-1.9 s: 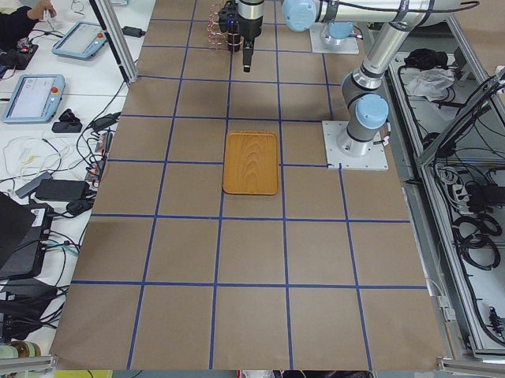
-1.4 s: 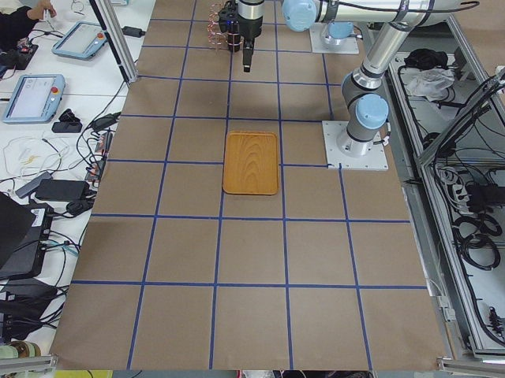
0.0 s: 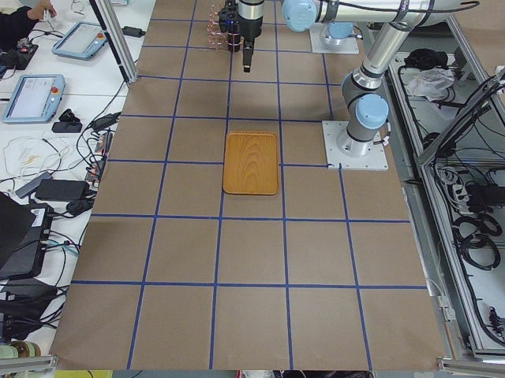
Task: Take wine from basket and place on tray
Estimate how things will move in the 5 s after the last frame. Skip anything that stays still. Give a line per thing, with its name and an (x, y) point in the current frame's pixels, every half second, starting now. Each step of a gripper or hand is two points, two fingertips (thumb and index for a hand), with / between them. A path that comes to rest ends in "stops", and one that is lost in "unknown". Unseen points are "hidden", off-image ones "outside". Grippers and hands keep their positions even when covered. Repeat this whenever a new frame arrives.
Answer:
robot's left gripper: (247, 72)/(249, 56) (246, 71)/(247, 56) (242, 72)/(243, 56) (238, 82)/(238, 66) (242, 92)/(240, 75) (243, 94)/(241, 77) (243, 95)/(241, 78) (242, 91)/(240, 74) (243, 72)/(243, 56) (247, 53)/(249, 39) (245, 54)/(249, 40)
robot's right gripper: outside outside outside outside (248, 39)/(250, 35) (248, 55)/(250, 51) (249, 57)/(251, 53) (247, 40)/(250, 29) outside outside outside

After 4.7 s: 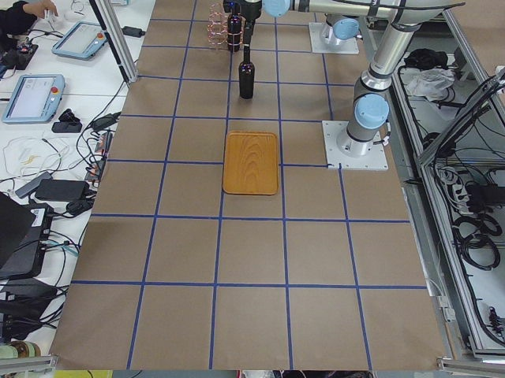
dark wine bottle: (246, 78) (246, 78) (246, 78) (247, 77) (247, 77) (244, 80) (237, 85) (240, 110) (245, 132) (250, 143) (251, 144)
person's hand: (46, 16)/(57, 16) (47, 14)/(58, 16) (48, 12)/(58, 16) (46, 10)/(54, 11) (44, 9)/(51, 5) (46, 7)/(52, 4) (49, 6)/(56, 5) (50, 6)/(58, 6) (50, 6)/(58, 6) (48, 6)/(57, 7) (45, 7)/(51, 5)
robot's left gripper: (247, 51)/(250, 37) (245, 56)/(248, 42) (245, 60)/(249, 48) (246, 61)/(248, 51) (248, 60)/(249, 55) (247, 58)/(248, 53) (238, 65)/(239, 60) (239, 94)/(241, 89) (247, 121)/(249, 114) (251, 129)/(252, 122) (250, 131)/(253, 117)

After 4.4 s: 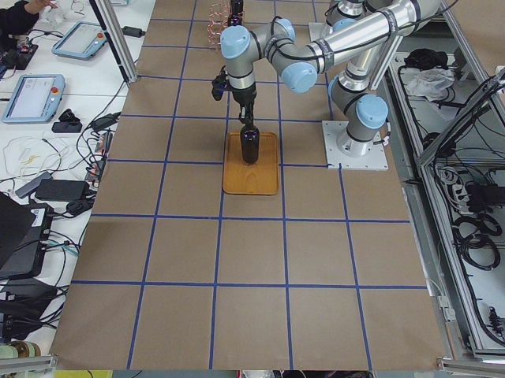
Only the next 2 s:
person's hand: (49, 6)/(58, 7) (45, 7)/(52, 5) (42, 7)/(47, 3) (41, 8)/(46, 4) (42, 10)/(50, 8)
robot's left gripper: (251, 129)/(252, 122) (251, 131)/(253, 119) (245, 120)/(247, 101) (238, 86)/(239, 70) (241, 62)/(244, 47)

